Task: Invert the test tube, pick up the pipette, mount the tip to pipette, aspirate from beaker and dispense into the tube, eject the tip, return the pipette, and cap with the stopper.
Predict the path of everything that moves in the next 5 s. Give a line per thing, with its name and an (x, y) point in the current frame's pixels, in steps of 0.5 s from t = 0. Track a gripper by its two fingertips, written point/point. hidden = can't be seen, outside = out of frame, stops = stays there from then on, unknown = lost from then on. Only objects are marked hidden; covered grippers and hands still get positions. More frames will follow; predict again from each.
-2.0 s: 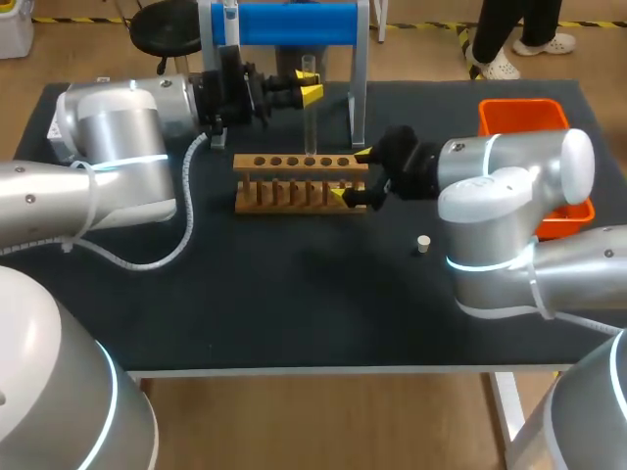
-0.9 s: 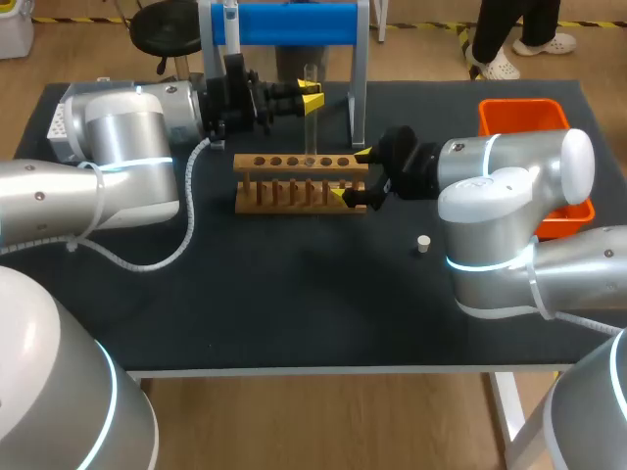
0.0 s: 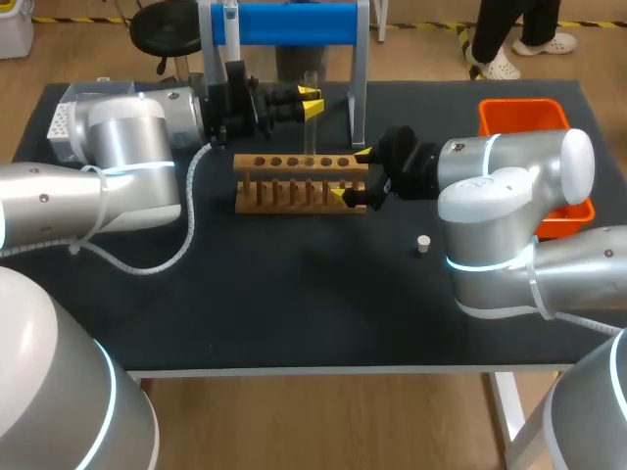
clear glass test tube: (311, 121) (309, 126) (309, 130) (309, 134) (309, 138) (309, 142) (309, 146) (309, 149) stops
robot's left gripper: (321, 95)/(323, 101) (320, 99)/(322, 106) (319, 104)/(321, 111) (320, 110)/(322, 116) (320, 113)/(322, 120) (318, 118)/(320, 124) (318, 122)/(320, 128) (318, 124)/(320, 131) (298, 106)/(310, 133) (220, 128)/(241, 151) (166, 141)/(192, 162)

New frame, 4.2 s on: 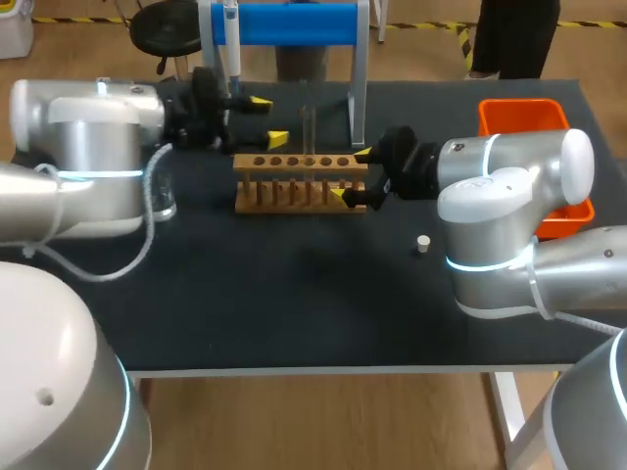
robot's left gripper: (272, 108)/(287, 134) (195, 135)/(217, 156) (162, 142)/(189, 163) (97, 146)/(134, 165) (35, 142)/(79, 157) (28, 125)/(73, 137) (34, 117)/(78, 127) (46, 109)/(88, 118) (54, 106)/(95, 115) stops

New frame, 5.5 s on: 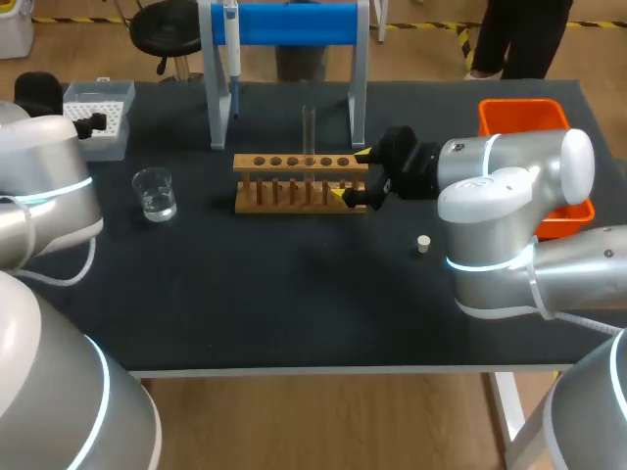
robot's left gripper: (62, 107)/(103, 115) (66, 111)/(106, 117) (72, 108)/(111, 114) (80, 107)/(106, 111) (83, 105)/(107, 109) (83, 106)/(103, 109) (85, 106)/(104, 110) (87, 107)/(103, 110) (94, 108)/(97, 109) (94, 104)/(96, 104) (91, 98)/(94, 98)

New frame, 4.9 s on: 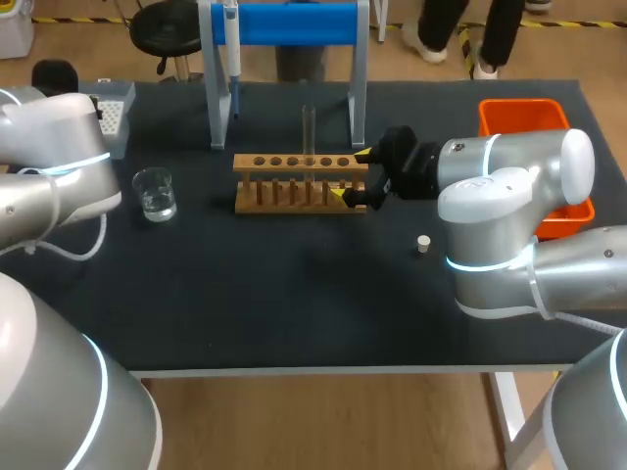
translucent blue pipette tip: hidden hidden hidden hidden (96, 87) (105, 89) (151, 99) (203, 108) (254, 117) (297, 126) (302, 128)
robot's left gripper: (92, 99)/(95, 100) (88, 93)/(91, 94) (85, 86)/(88, 87) (84, 73)/(87, 74) (100, 69)/(102, 71) (95, 68)/(98, 70) (152, 81)/(154, 83) (228, 103)/(229, 105) (279, 107)/(280, 110) (306, 108)/(307, 111) (310, 111)/(312, 114)

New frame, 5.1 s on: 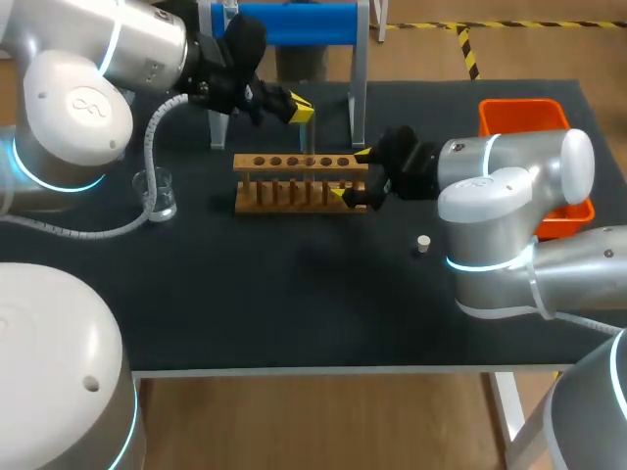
robot's right gripper: (332, 193)/(351, 162) (332, 193)/(351, 162) (332, 193)/(351, 162) (335, 193)/(352, 157) (346, 194)/(353, 154) (336, 184)/(336, 146) (314, 166)/(310, 130) (303, 154)/(298, 118) (292, 144)/(286, 108) (285, 144)/(279, 110) (281, 134)/(279, 122)

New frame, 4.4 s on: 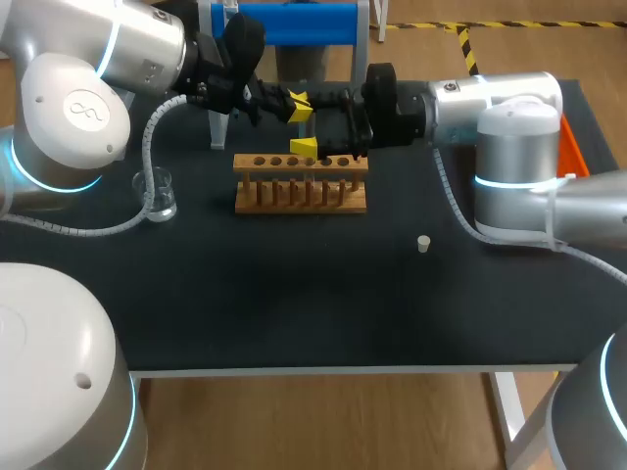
translucent blue pipette tip: (301, 127) (301, 128) (302, 129) (303, 129) (355, 150) (407, 172) (459, 193) (468, 197) stops
robot's left gripper: (309, 109)/(310, 112) (309, 109)/(310, 112) (309, 109)/(310, 111) (306, 102)/(313, 118) (301, 94)/(318, 128) (301, 94)/(318, 128) (301, 94)/(318, 128) (301, 94)/(318, 128) (301, 94)/(318, 128) (266, 84)/(287, 115) (217, 64)/(247, 91)
robot's right gripper: (287, 144)/(280, 110) (282, 136)/(279, 119) (280, 131)/(279, 128) (288, 135)/(288, 132) (338, 153)/(337, 151) (398, 173)/(397, 171) (438, 190)/(438, 188) (447, 196)/(446, 194) stops

